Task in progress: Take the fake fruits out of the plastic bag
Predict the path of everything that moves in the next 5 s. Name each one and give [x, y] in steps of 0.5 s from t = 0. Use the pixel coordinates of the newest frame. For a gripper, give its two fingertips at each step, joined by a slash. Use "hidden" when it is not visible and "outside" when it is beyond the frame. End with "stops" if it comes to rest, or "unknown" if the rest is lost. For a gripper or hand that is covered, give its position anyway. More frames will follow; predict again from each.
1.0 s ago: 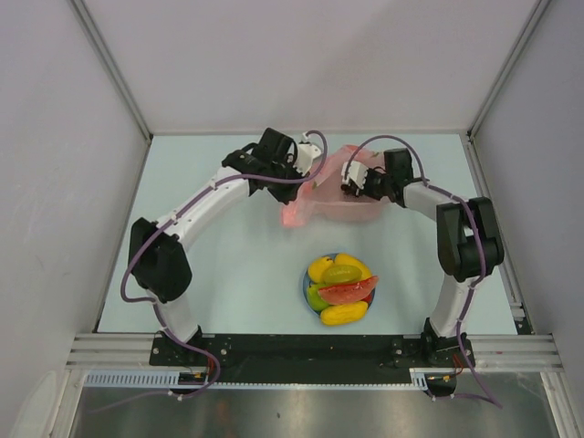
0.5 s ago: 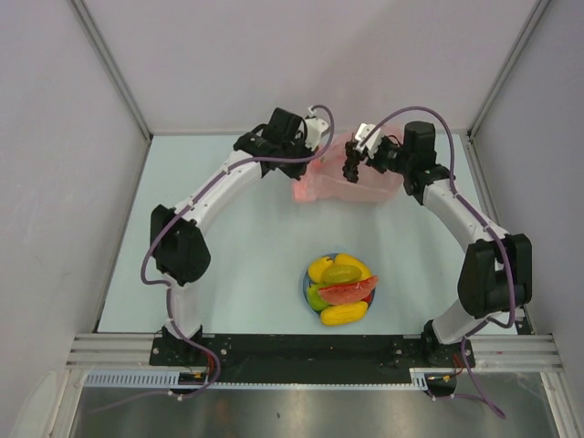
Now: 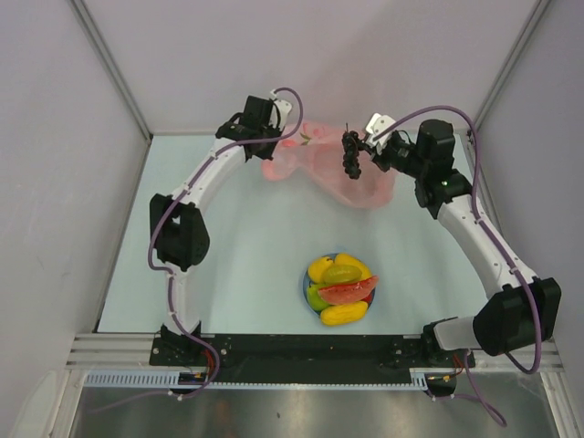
pink plastic bag: [334, 164] [302, 162] stops
dark fake grape bunch: [351, 154] [345, 187] [343, 243] [355, 251] [357, 254] [354, 257] [349, 263] [345, 273] [340, 278] stops
robot's left gripper: [267, 152]/[267, 152] [217, 131]/[243, 141] [182, 118]/[221, 129] [191, 140]/[227, 152] [194, 141]/[230, 154] [197, 146]/[232, 159] [200, 154]/[234, 167] [203, 159]/[236, 172] [201, 164]/[234, 178] [201, 165]/[234, 178] [186, 180]/[222, 191]
robot's right gripper: [359, 143]/[359, 143] [352, 184]/[352, 184] [346, 234]/[346, 234] [357, 236]/[357, 236] [362, 241]/[362, 241] [359, 245]/[359, 245] [352, 257]/[352, 257] [349, 270]/[349, 269] [343, 283]/[340, 274] [343, 281]/[340, 266] [400, 206]/[432, 187]

